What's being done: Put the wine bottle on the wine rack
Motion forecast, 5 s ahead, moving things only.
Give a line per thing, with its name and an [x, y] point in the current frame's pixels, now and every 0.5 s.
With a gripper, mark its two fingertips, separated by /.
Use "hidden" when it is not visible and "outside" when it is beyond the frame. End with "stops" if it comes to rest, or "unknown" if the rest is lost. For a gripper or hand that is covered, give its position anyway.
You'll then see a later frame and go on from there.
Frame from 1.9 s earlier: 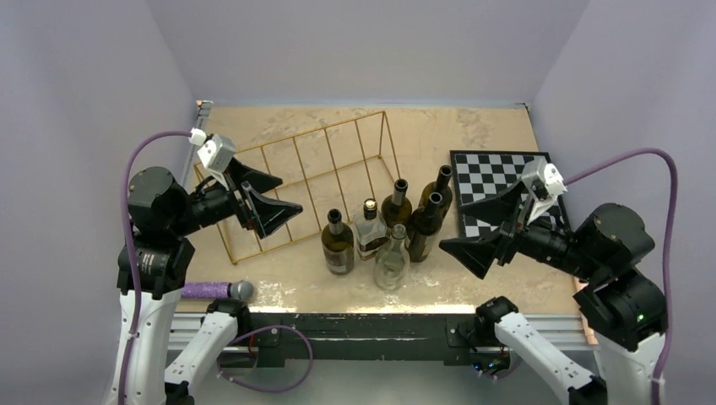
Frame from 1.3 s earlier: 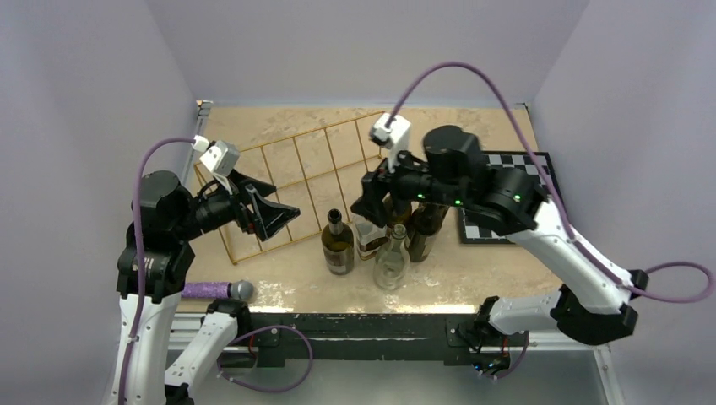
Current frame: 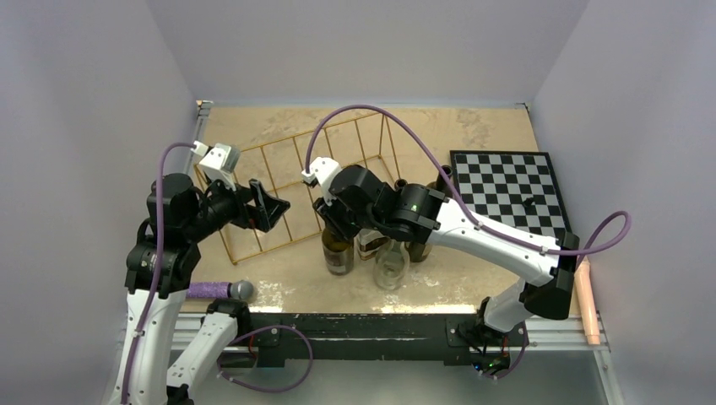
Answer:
olive green wine bottle with grey label: [338, 243] [339, 243] [335, 258] [325, 275] [319, 274] [314, 257] [289, 236] [255, 228] [235, 222] stops
robot's left gripper: [259, 192]/[289, 202] [275, 203]/[300, 218] [313, 226]/[318, 253] [330, 244]/[319, 280] [332, 252]/[323, 276] [325, 226]/[329, 252] [287, 218]/[309, 231] [228, 212]/[260, 209] [208, 206]/[238, 195] stops
robot's right gripper: [329, 225]/[336, 216] [330, 219]/[337, 210] [335, 230]/[340, 219] [325, 243]/[328, 231] [315, 240]/[318, 228] [315, 236]/[330, 196] [346, 176]/[377, 138] [349, 198]/[378, 164] [378, 213]/[406, 181] stops

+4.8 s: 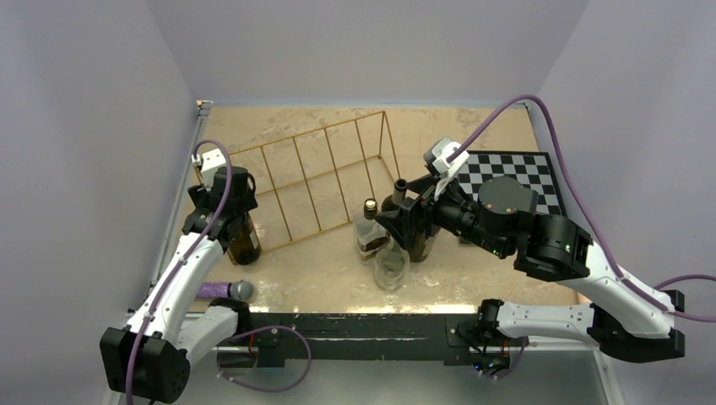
round clear wine bottle: [392, 260] [392, 260] [392, 260] [392, 260] [392, 260] [392, 260] [392, 260] [394, 265] [368, 277] [338, 283] [331, 275]
robot's left gripper: [211, 209]/[239, 198] [209, 207]/[237, 196] [210, 207]/[238, 196] [203, 203]/[237, 188] [240, 173]/[275, 172] [311, 196]/[328, 218] [311, 199]/[328, 222] [309, 198]/[326, 222] [326, 213]/[329, 245] [336, 242]/[328, 273] [338, 242]/[327, 275]
robot's right gripper: [376, 215]/[406, 185] [376, 216]/[405, 186] [378, 220]/[408, 192] [383, 219]/[413, 192] [383, 220]/[412, 194] [377, 234]/[405, 208] [385, 248]/[402, 232] [395, 244]/[404, 235] [381, 253]/[387, 241] [338, 250]/[343, 237] [323, 240]/[328, 226]

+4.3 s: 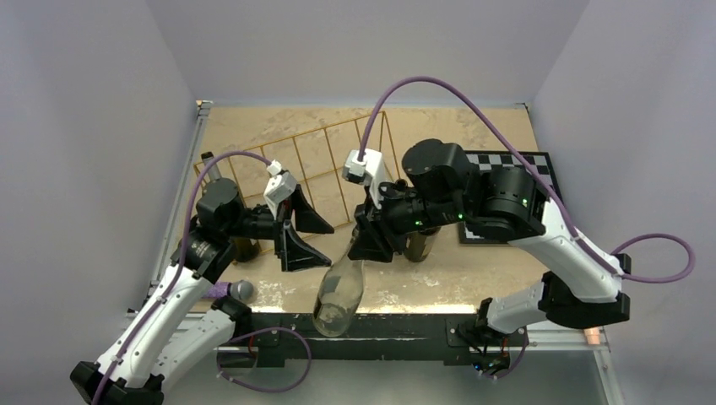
round clear wine bottle: [341, 286] [334, 278] [322, 270] [313, 265] [312, 260] [301, 257] [290, 252] [275, 233] [261, 214] [261, 209] [261, 208]
robot's left gripper: [334, 232]/[331, 261] [336, 243]/[325, 277] [340, 238]/[331, 269] [340, 238]/[335, 260] [332, 226]/[335, 246] [313, 223]/[320, 231] [289, 212]/[299, 218] [266, 193]/[279, 196] [256, 172]/[269, 174] [248, 165]/[261, 164] [247, 163]/[260, 161]
robot's right gripper: [350, 251]/[355, 237] [326, 243]/[331, 230] [312, 234]/[318, 221] [307, 233]/[313, 220] [301, 229]/[313, 204] [314, 206]/[338, 167] [336, 196]/[363, 160] [342, 210]/[369, 175] [351, 217]/[377, 183] stops

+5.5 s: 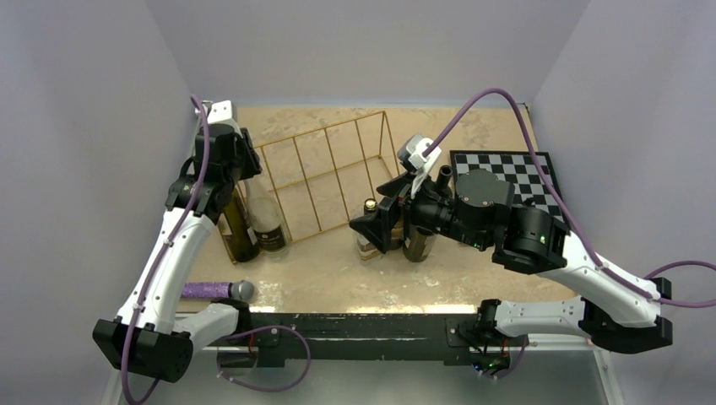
square clear bottle with dark cap: [370, 232] [370, 232] [370, 232] [370, 232] [370, 232] [370, 231] [364, 229] [340, 220] [332, 221] [328, 225] [326, 230]
robot's left gripper: [244, 160]/[257, 158] [242, 157]/[259, 153] [235, 165]/[268, 159] [251, 149]/[285, 152] [280, 170]/[306, 180] [282, 180]/[306, 192] [278, 184]/[304, 196] [260, 185]/[290, 198] [312, 208]/[325, 236] [322, 203]/[334, 227] [330, 210]/[338, 232]
robot's right gripper: [351, 222]/[377, 189] [351, 223]/[376, 191] [353, 223]/[380, 192] [358, 232]/[383, 203] [358, 226]/[382, 207] [359, 220]/[377, 208] [359, 211]/[368, 204] [336, 198]/[346, 190] [324, 189]/[335, 182] [322, 197]/[332, 190] [319, 200]/[329, 193]

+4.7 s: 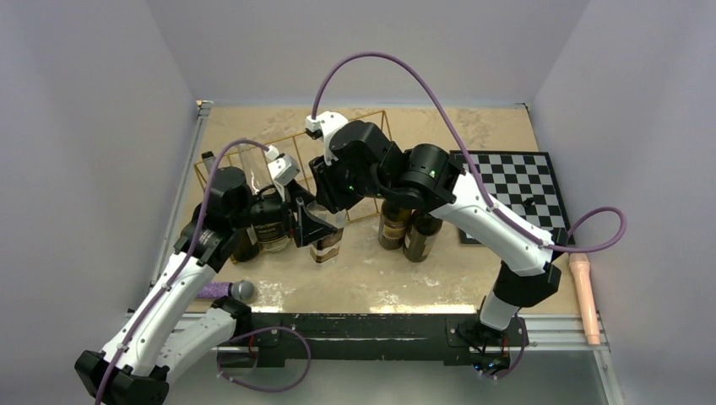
square clear bottle with dark cap: [326, 227] [326, 233] [321, 233] [315, 208] [312, 200] [310, 201] [306, 201] [305, 201] [303, 200] [299, 199] [294, 196]
robot's left gripper: [325, 205]/[337, 228] [329, 210]/[338, 231] [317, 213]/[332, 230] [311, 193]/[329, 205] [310, 182]/[326, 195] [304, 181]/[319, 196] [300, 180]/[315, 195] [297, 179]/[312, 193] [294, 178]/[311, 189] [283, 180]/[304, 183] [276, 180]/[299, 180]
robot's right gripper: [320, 198]/[330, 191] [320, 200]/[330, 194] [322, 187]/[356, 163] [342, 196]/[375, 171] [357, 203]/[388, 179] [356, 205]/[388, 182] [355, 206]/[387, 183] [354, 208]/[385, 184] [354, 209]/[385, 186] [352, 215]/[383, 191] [351, 216]/[382, 193]

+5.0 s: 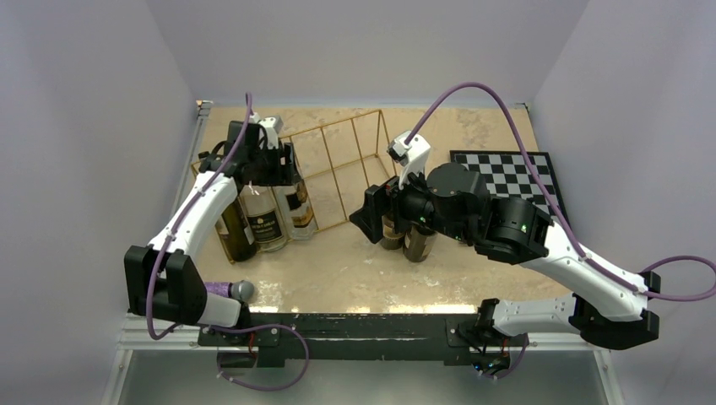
dark wine bottle with brown label: [395, 217] [395, 217] [395, 217] [395, 217] [395, 217] [395, 217] [395, 217] [392, 220] [381, 230] [371, 239] [369, 232]
robot's left gripper: [276, 180]/[299, 180] [275, 179]/[299, 178] [272, 177]/[300, 173] [257, 171]/[287, 165] [257, 148]/[290, 151] [254, 146]/[288, 153] [257, 156]/[289, 165] [251, 152]/[285, 163] [334, 191]/[346, 216] [363, 201]/[371, 227] [371, 205]/[383, 231]
robot's right gripper: [351, 216]/[382, 192] [351, 217]/[382, 193] [353, 217]/[384, 194] [354, 216]/[385, 193] [377, 205]/[409, 188] [391, 196]/[415, 190] [389, 191]/[407, 187] [392, 189]/[404, 186] [376, 200]/[386, 195] [374, 205]/[383, 200] [374, 194]/[384, 190]

